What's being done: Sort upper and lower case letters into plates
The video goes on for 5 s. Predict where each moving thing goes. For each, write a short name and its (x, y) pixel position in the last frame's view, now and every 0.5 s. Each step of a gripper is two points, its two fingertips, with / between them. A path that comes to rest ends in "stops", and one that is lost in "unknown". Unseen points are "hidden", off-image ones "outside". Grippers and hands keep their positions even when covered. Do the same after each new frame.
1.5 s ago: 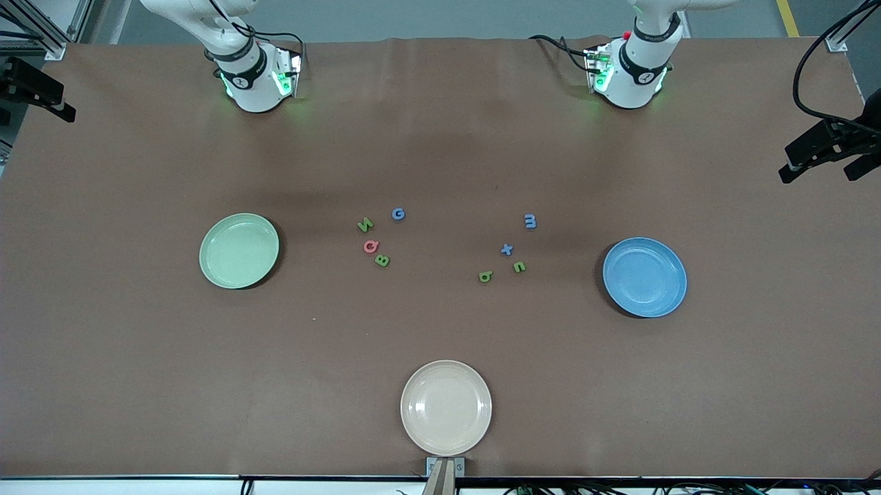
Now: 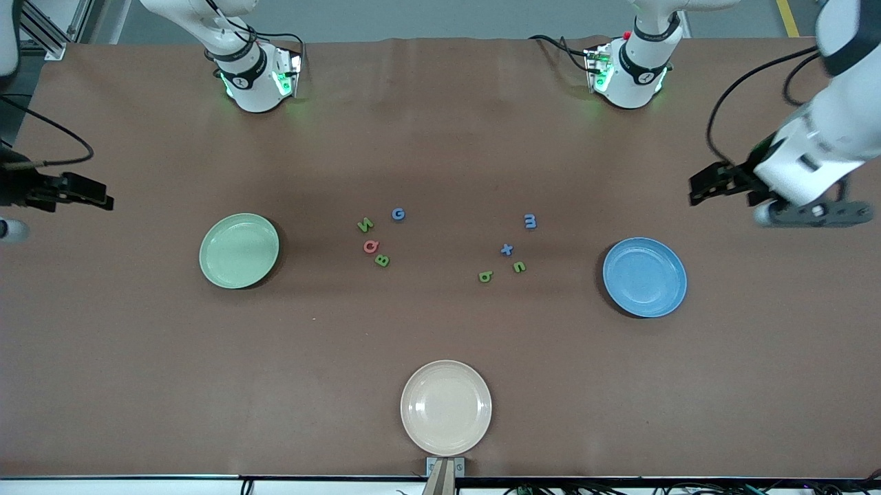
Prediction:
robot's left gripper: (689, 203)/(742, 203) (595, 238)/(641, 231) (534, 257)/(572, 243) (514, 278)/(546, 262) (504, 276)/(535, 261) (505, 276)/(532, 262) (508, 273)/(531, 262) (509, 272)/(531, 261) (510, 271)/(526, 263) (513, 271)/(522, 267) (547, 269)/(557, 265)
robot's right gripper: (60, 208)/(113, 206) (169, 230)/(214, 242) (295, 257)/(330, 277) (347, 260)/(371, 277) (366, 257)/(387, 273) (371, 257)/(391, 271) (377, 254)/(395, 266) (377, 255)/(387, 262) (321, 257)/(333, 262) (251, 233)/(264, 236) (226, 228)/(238, 230)

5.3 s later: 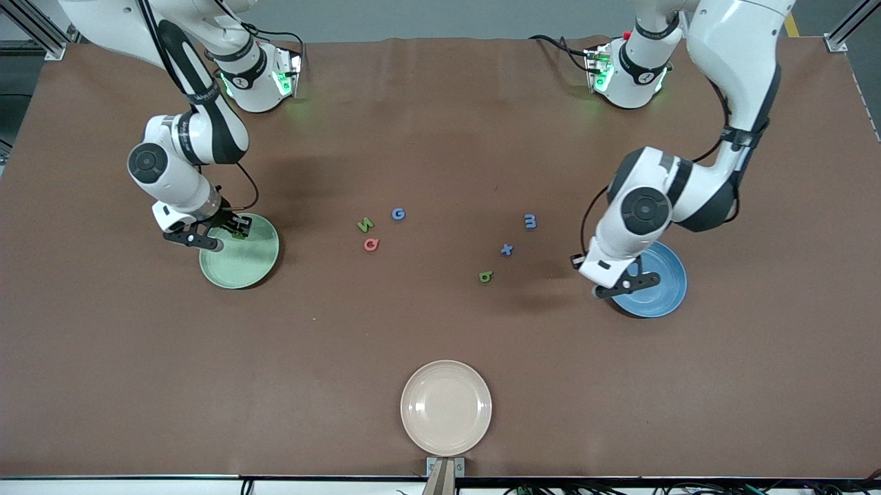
robot's left gripper: (589, 267)/(600, 264) (641, 273)/(652, 273) (655, 274)/(665, 274) (653, 274)/(663, 275) (637, 276)/(670, 278) (591, 284)/(628, 275) (527, 289)/(551, 263) (495, 289)/(500, 255) (498, 288)/(494, 253) (486, 287)/(482, 253) (482, 285)/(479, 255)
robot's right gripper: (233, 231)/(245, 233) (227, 232)/(253, 237) (240, 236)/(274, 250) (312, 241)/(340, 262) (350, 249)/(369, 264) (357, 244)/(375, 259) (362, 240)/(379, 254) (366, 244)/(376, 252) (327, 246)/(338, 254) (264, 237)/(276, 243) (250, 238)/(261, 243)

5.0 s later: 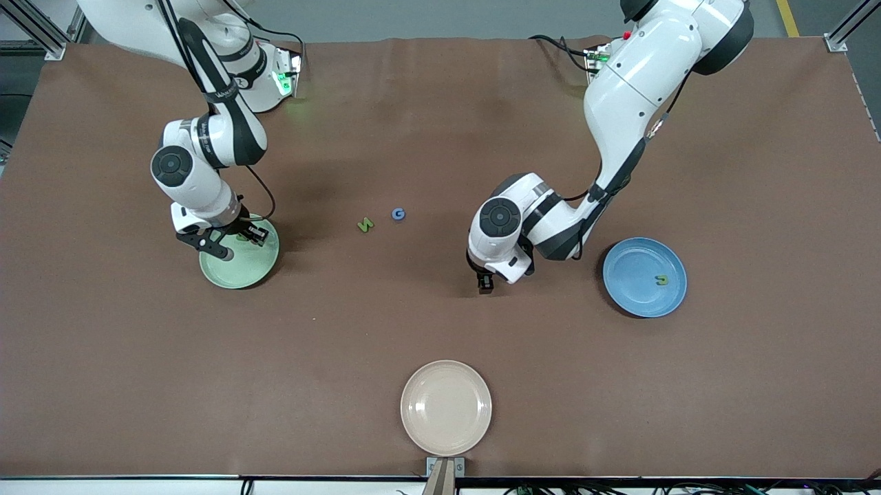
robot's left gripper: (482, 285)/(479, 255) (488, 289)/(484, 259) (486, 287)/(483, 260) (483, 284)/(481, 268) (483, 282)/(481, 272) (483, 285)/(483, 275) (523, 281)/(527, 271) (596, 271)/(606, 266) (632, 273)/(642, 270) (640, 264)/(651, 262) (636, 264)/(655, 261)
robot's right gripper: (250, 238)/(261, 243) (252, 238)/(265, 243) (234, 233)/(265, 246) (282, 226)/(311, 243) (333, 231)/(355, 246) (344, 232)/(359, 243) (350, 226)/(365, 237) (354, 222)/(369, 232) (358, 221)/(367, 228) (348, 225)/(358, 232) (283, 240)/(294, 245)

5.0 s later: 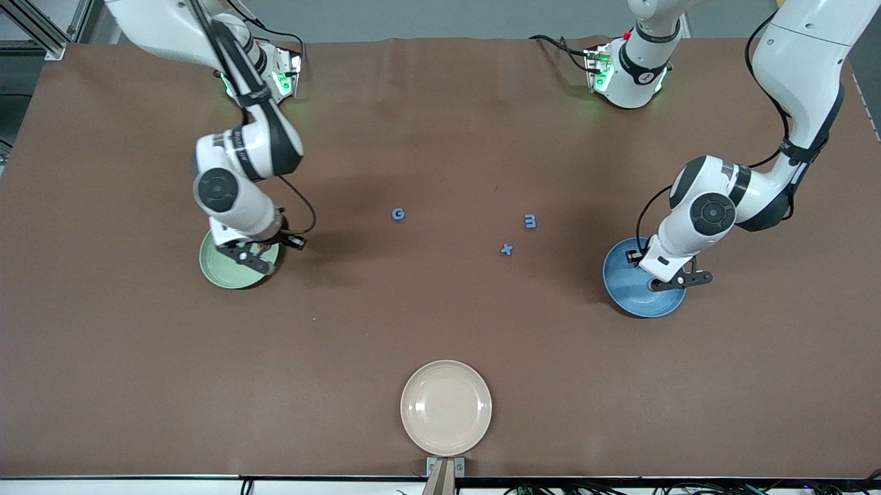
robot's left gripper: (637, 264)/(654, 261) (610, 269)/(648, 265) (543, 244)/(580, 240) (517, 234)/(553, 229) (512, 233)/(545, 227) (519, 226)/(541, 222) (522, 225)/(534, 223) (529, 228)/(538, 226) (587, 252)/(598, 250) (635, 267)/(646, 265) (629, 270)/(639, 269)
robot's right gripper: (285, 239)/(296, 245) (226, 241)/(238, 244) (217, 244)/(229, 247) (218, 250)/(230, 252) (209, 250)/(235, 255) (249, 235)/(282, 247) (335, 211)/(365, 226) (370, 209)/(393, 224) (382, 207)/(402, 221) (388, 208)/(401, 218) (390, 210)/(399, 217)

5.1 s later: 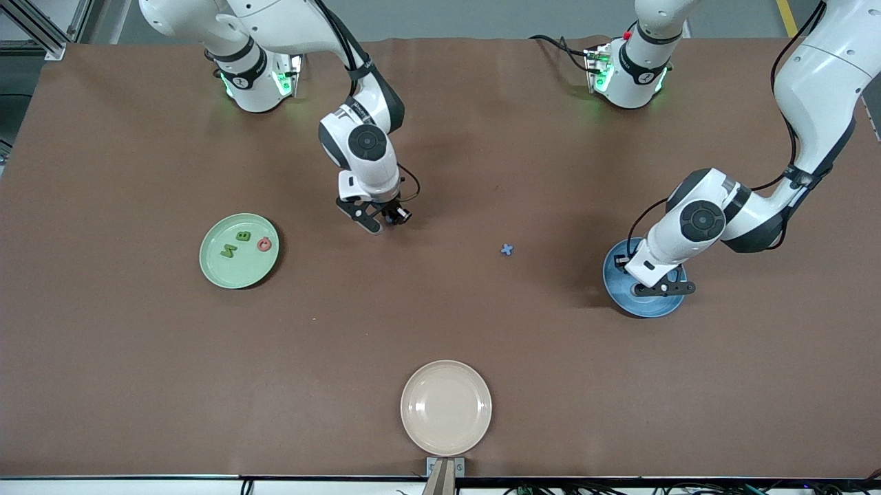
robot's left gripper: (628, 270)/(638, 269) (619, 275)/(643, 274) (576, 260)/(614, 258) (514, 245)/(549, 238) (493, 248)/(526, 239) (493, 251)/(523, 243) (499, 255)/(523, 248) (498, 255)/(520, 249) (498, 254)/(518, 248) stops
robot's right gripper: (387, 213)/(396, 220) (328, 237)/(339, 243) (250, 254)/(262, 258) (222, 261)/(234, 264) (228, 261)/(240, 264) (232, 257)/(244, 260) (237, 255)/(249, 257) (221, 250)/(254, 258) (166, 256)/(207, 259) (128, 257)/(173, 260) (85, 256)/(134, 259)

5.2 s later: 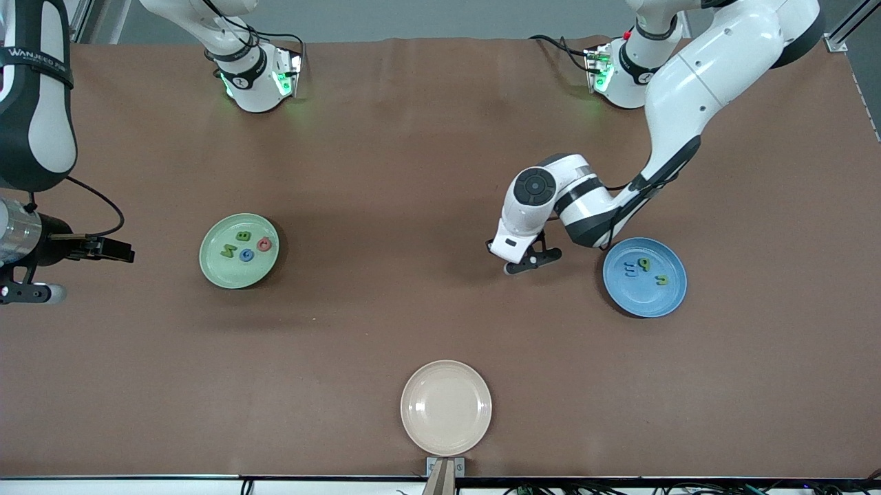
robot's left gripper: (505, 253)/(517, 249) (575, 273)/(588, 269) (638, 289)/(651, 286) (635, 291)/(648, 289) (632, 293)/(655, 289) (630, 295)/(666, 289) (629, 295)/(666, 289) (647, 291)/(685, 288) (677, 272)/(717, 272) (726, 250)/(770, 252) (746, 244)/(794, 246)
robot's right gripper: (82, 255)/(131, 257) (75, 254)/(124, 256) (71, 253)/(121, 254) (71, 249)/(120, 251) (60, 242)/(111, 243) (43, 216)/(96, 217) (27, 179)/(83, 180) (24, 153)/(81, 152) (16, 141)/(75, 140) (5, 133)/(66, 133) (2, 128)/(62, 128)

